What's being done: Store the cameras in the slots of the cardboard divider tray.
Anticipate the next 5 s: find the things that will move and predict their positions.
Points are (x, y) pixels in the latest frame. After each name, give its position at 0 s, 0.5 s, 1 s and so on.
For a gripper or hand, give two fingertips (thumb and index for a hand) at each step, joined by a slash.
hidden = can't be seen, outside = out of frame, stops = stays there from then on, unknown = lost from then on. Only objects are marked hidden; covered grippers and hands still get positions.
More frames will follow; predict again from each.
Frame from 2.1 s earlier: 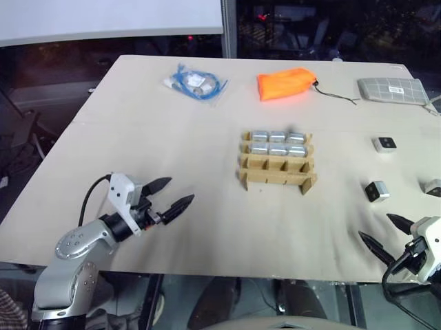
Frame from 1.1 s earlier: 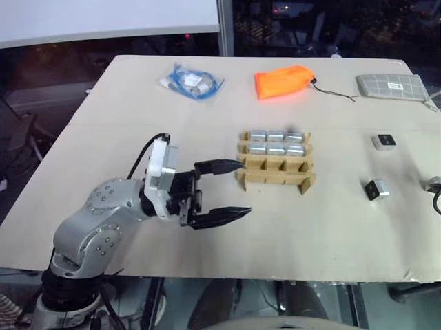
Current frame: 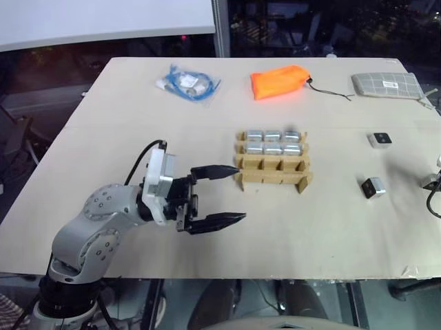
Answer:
small silver and black camera: (431, 182) (422, 181) (375, 170) (316, 158) (256, 146) (252, 158) (254, 162) stops
left gripper: (240, 170)/(246, 214) (238, 170)/(245, 214) (234, 169)/(243, 210) (228, 168)/(240, 206) (222, 168)/(237, 201) (209, 168)/(226, 201) (207, 172)/(225, 205) (183, 180)/(203, 211) (189, 176)/(208, 208) (200, 169)/(218, 201) (206, 166)/(223, 197)
right gripper: (429, 189)/(439, 177) (421, 185)/(427, 177) (374, 175)/(382, 166) (315, 164)/(325, 154) (256, 153)/(268, 142) (252, 164)/(263, 154) (256, 167)/(263, 157) (258, 167)/(264, 157) (288, 147)/(300, 133) (324, 122)/(345, 104) (353, 120)/(378, 106)

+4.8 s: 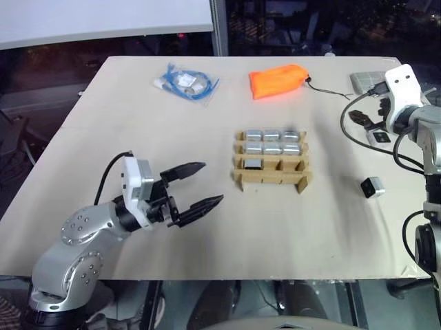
small silver and black camera: (373, 188) (372, 187) (375, 189) (377, 190) (378, 189) (302, 128) (275, 155) (275, 160) (275, 164) (272, 165) (270, 165)
left gripper: (206, 164)/(224, 195) (205, 169)/(223, 200) (204, 170)/(220, 202) (207, 168)/(220, 201) (206, 171)/(220, 204) (205, 167)/(220, 199) (190, 175)/(208, 208) (192, 173)/(210, 205) (193, 170)/(212, 203) (200, 169)/(218, 202) (201, 170)/(219, 201)
right gripper: (349, 113)/(373, 95) (360, 131)/(384, 122) (373, 156)/(400, 148) (368, 182)/(394, 176) (373, 190)/(385, 185) (298, 133)/(312, 120) (271, 159)/(279, 148) (298, 135)/(315, 121) (325, 111)/(351, 93) (354, 130)/(372, 124) (363, 139)/(372, 132)
hand on the left: outside outside outside outside outside outside outside outside outside (4, 92)/(52, 148) (26, 110)/(66, 164)

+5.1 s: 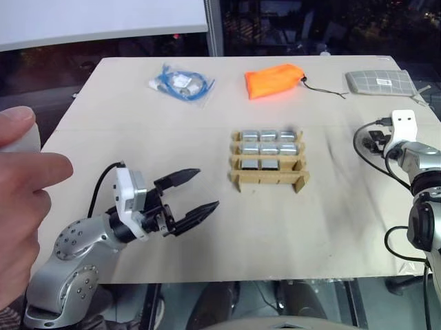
small silver and black camera: (249, 165) (251, 165) (252, 165) (254, 165) (254, 165) (254, 165) (255, 165) (258, 164) (254, 164) stops
small silver and black camera: (269, 165) (270, 165) (272, 165) (273, 165) (273, 165) (273, 165) (274, 165) (278, 166) (274, 165) stops
small silver and black camera: (374, 138) (343, 140) (302, 143) (262, 146) (261, 146) (262, 145) (264, 144) (277, 147) (299, 152) (297, 157) (293, 164)
left gripper: (201, 170)/(219, 201) (217, 162)/(231, 184) (237, 152)/(246, 163) (258, 142)/(261, 142) (258, 144)/(262, 143) (258, 145)/(262, 145) (260, 143)/(263, 143) (272, 142)/(276, 148) (298, 144)/(300, 155) (296, 148)/(298, 162) (291, 151)/(293, 166)
right gripper: (363, 140)/(371, 132) (334, 146)/(340, 131) (295, 153)/(302, 131) (256, 159)/(265, 131) (255, 159)/(264, 131) (254, 159)/(265, 130) (258, 164)/(275, 128) (294, 170)/(322, 138) (329, 188)/(363, 163) (333, 195)/(367, 171) (333, 197)/(368, 173)

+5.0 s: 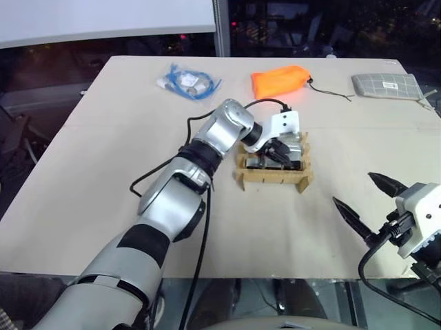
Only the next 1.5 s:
left gripper: (291, 151)/(293, 166) (284, 96)/(295, 116) (203, 140)/(224, 158) (177, 181)/(201, 198)
right gripper: (333, 197)/(368, 173) (326, 194)/(359, 169) (334, 188)/(361, 165) (353, 195)/(379, 174)

